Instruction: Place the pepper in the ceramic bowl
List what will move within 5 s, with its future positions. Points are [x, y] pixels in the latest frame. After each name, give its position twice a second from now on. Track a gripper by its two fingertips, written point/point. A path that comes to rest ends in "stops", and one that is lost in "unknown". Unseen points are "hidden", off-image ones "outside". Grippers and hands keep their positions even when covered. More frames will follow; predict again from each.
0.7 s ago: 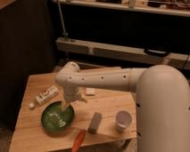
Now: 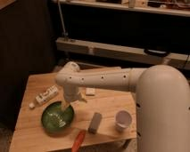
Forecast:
robot's right gripper: [83, 103]/[63, 111] [83, 103]/[63, 111] [83, 103]/[63, 111] [84, 103]/[64, 111] [86, 104]/[66, 111] [89, 105]/[70, 112] [92, 105]/[73, 112] [94, 105]/[74, 112] [96, 106]/[77, 113] [96, 115]/[75, 122] [98, 128]/[76, 134]

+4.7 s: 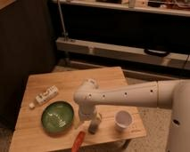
robot's right gripper: [97, 121]/[76, 128] [96, 132]/[74, 137] [90, 134]/[67, 141] [92, 138]/[69, 144] [87, 136]/[64, 143] [90, 136]/[67, 142] [92, 136]/[69, 141] [92, 135]/[70, 140] [92, 135]/[70, 139] [90, 136]/[74, 138] [91, 135]/[78, 137]

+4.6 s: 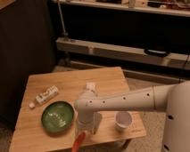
red pepper: [78, 142] [78, 141] [78, 139] [77, 137] [77, 136] [77, 134] [76, 132] [76, 131] [76, 129] [75, 127] [75, 126]
robot's right gripper: [90, 136]/[74, 138] [90, 135]/[79, 137] [90, 138]/[70, 141] [90, 137]/[67, 140] [87, 137]/[65, 139] [88, 139]/[65, 141] [85, 139]/[72, 140] [81, 138]/[77, 138] [81, 133]/[78, 133] [77, 123]/[74, 123] [76, 122]/[71, 122]

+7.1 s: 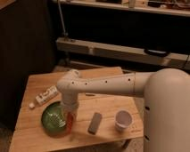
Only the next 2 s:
red pepper: [69, 123] [68, 123] [66, 120] [63, 118] [61, 116]
robot's right gripper: [69, 119]/[66, 119] [68, 119]/[64, 119] [62, 114]/[58, 114] [61, 112]/[55, 112] [67, 112]/[49, 113]

